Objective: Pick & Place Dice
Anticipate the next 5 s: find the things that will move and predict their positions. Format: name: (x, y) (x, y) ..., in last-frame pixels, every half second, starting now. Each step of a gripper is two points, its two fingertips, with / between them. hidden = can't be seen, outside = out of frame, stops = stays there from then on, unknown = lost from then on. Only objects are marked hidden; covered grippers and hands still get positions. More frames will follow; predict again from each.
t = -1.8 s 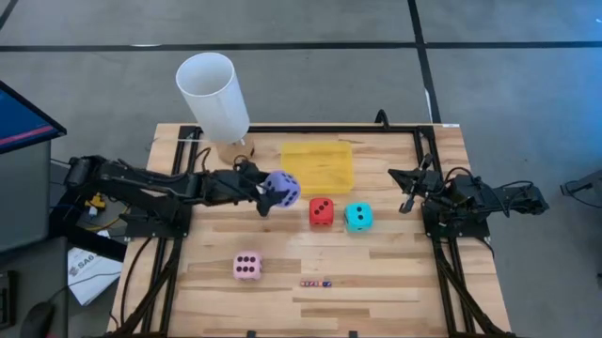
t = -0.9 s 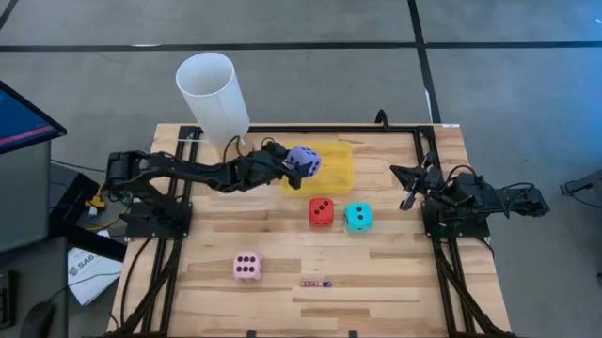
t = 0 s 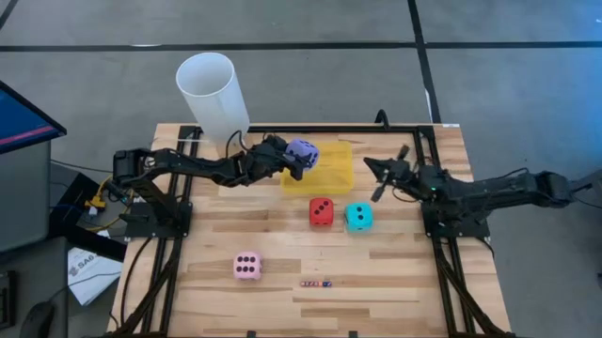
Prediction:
robot's left gripper: (294, 145)/(310, 156) (291, 146)/(307, 156) (294, 146)/(310, 156) (296, 150)/(312, 161) (302, 151)/(312, 170) (300, 148)/(309, 167) (302, 149)/(311, 168) stops
robot's right gripper: (362, 159)/(362, 159) (332, 159)/(332, 159) (328, 146)/(328, 146) (319, 151)/(319, 151) (309, 151)/(309, 151) (305, 155)/(305, 155) (302, 155)/(302, 155) (305, 158)/(305, 158) (309, 158)/(309, 158) (305, 154)/(305, 154) (298, 164)/(298, 164)

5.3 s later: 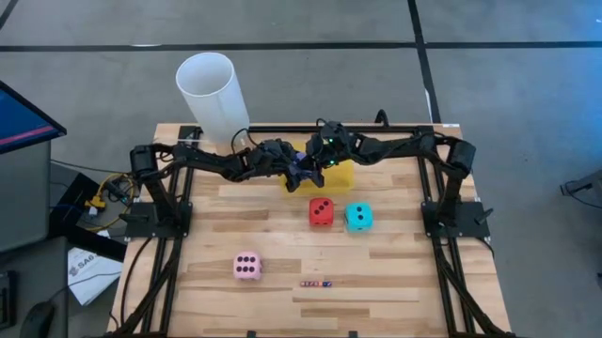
purple die: (301, 164) (302, 162) (304, 160) (311, 147) (314, 144) (315, 145) (319, 148) stops
yellow tray: (317, 167) (317, 167) (318, 167) (314, 156) (312, 153) (313, 154) (318, 157) stops
robot's left gripper: (302, 155)/(310, 174) (302, 148)/(310, 168) (301, 149)/(310, 168) (302, 147)/(310, 167) (300, 149)/(308, 169) (300, 148)/(308, 169) (297, 145)/(306, 166) (297, 145)/(306, 165) (289, 143)/(301, 163) stops
robot's right gripper: (296, 165)/(296, 165) (298, 157)/(298, 157) (301, 158)/(301, 158) (306, 158)/(306, 158) (313, 165)/(313, 165) (332, 172)/(332, 172) (345, 177)/(345, 177) (338, 156)/(338, 156) (345, 139)/(345, 139) (356, 152)/(356, 152) (357, 158)/(357, 158)

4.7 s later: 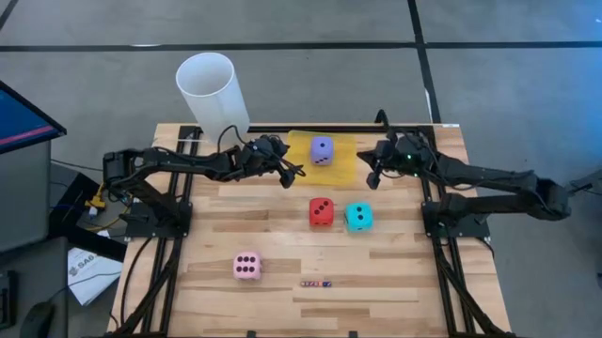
robot's left gripper: (290, 147)/(302, 165) (292, 147)/(304, 164) (287, 157)/(294, 172) (278, 161)/(282, 170) (261, 158)/(264, 166) stops
robot's right gripper: (356, 154)/(356, 154) (357, 157)/(357, 157) (342, 161)/(342, 161) (317, 164)/(317, 164) (303, 165)/(303, 165) (300, 164)/(300, 164) (303, 168)/(303, 168) (305, 174)/(305, 174) (304, 174)/(304, 174) (304, 150)/(304, 150) (296, 151)/(296, 151)

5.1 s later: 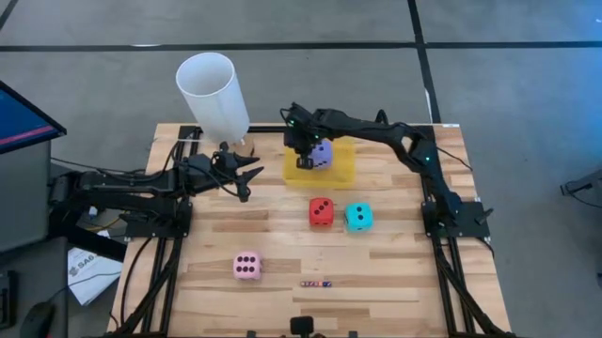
purple die: (321, 154) (321, 154) (327, 153) (334, 152) (341, 150) stops
robot's right gripper: (295, 150)/(295, 150) (300, 154)/(300, 154) (313, 150)/(313, 150) (322, 147)/(322, 147) (328, 147)/(328, 147) (321, 143)/(321, 143) (311, 132)/(311, 132) (321, 114)/(321, 114) (331, 125)/(331, 125) (347, 139)/(347, 139) (351, 162)/(351, 162)

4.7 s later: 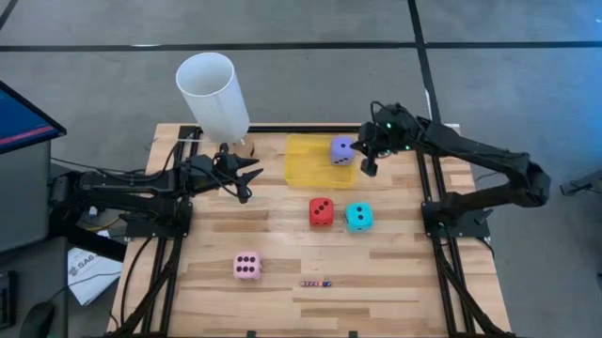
robot's right gripper: (350, 147)/(350, 147) (347, 168)/(347, 168) (340, 175)/(340, 175) (340, 173)/(340, 173) (339, 174)/(339, 174) (328, 167)/(328, 167) (319, 185)/(319, 185) (319, 197)/(319, 197) (318, 203)/(318, 190) (319, 208)/(319, 186) (320, 212)/(321, 188)

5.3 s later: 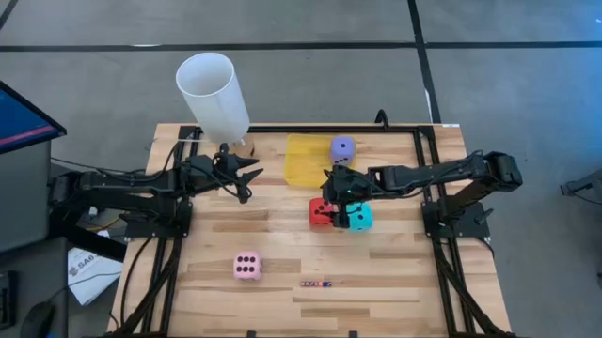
red die: (322, 211) (322, 211) (322, 211) (323, 210) (324, 211) (327, 212) (329, 212) (329, 212) (330, 193) (331, 174) (332, 159)
robot's right gripper: (320, 213)/(321, 189) (317, 217)/(316, 193) (318, 219)/(317, 197) (320, 220)/(319, 198) (323, 221)/(322, 199) (326, 223)/(325, 201) (329, 224)/(329, 202) (328, 223)/(327, 202) (323, 217)/(322, 197) (320, 190)/(318, 168) (329, 164)/(330, 144)

